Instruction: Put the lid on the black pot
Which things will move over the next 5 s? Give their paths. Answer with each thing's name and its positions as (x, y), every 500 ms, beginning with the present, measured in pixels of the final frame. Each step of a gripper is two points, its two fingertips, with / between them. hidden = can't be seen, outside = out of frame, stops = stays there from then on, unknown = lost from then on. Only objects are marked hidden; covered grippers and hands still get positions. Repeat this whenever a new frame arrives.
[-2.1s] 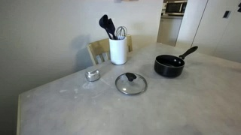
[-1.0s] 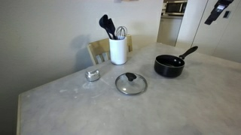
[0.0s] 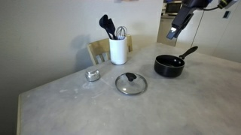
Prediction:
gripper: (174, 37)/(170, 38) (161, 49)/(154, 52) (160, 54)/(155, 60) (157, 57)/(156, 64) (156, 56)/(153, 64) (146, 62)/(134, 68) (137, 66)/(124, 72) (128, 71)/(115, 77) (129, 71)/(117, 77) (132, 71)/(121, 78) (133, 74)/(124, 82)

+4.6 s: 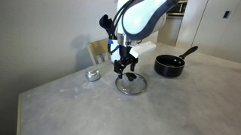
glass lid with black knob: (131, 83) (131, 83) (131, 83) (131, 84) (130, 84) (129, 82) (132, 70) (136, 58) (145, 56) (156, 55) (166, 56)
gripper: (131, 71)/(121, 78) (134, 74)/(126, 82) (137, 74)/(130, 82) (135, 77)/(131, 83) (133, 78)/(130, 82) (132, 77)/(128, 80) (128, 68)/(125, 72) (137, 52)/(135, 57) (147, 51)/(146, 54) (158, 51)/(157, 54) (168, 49)/(167, 52)

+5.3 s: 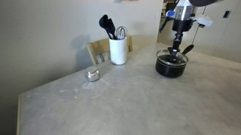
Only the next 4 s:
glass lid with black knob: (172, 57) (173, 60) (171, 58) (171, 56) (173, 59) (175, 61) stops
gripper: (174, 52)/(174, 55) (176, 55)/(176, 58) (173, 53)/(173, 56) (174, 52)/(174, 54) (175, 54)/(176, 57) (177, 57)/(177, 59) (177, 57)/(178, 60) (169, 49)/(169, 55) (158, 39)/(149, 46)

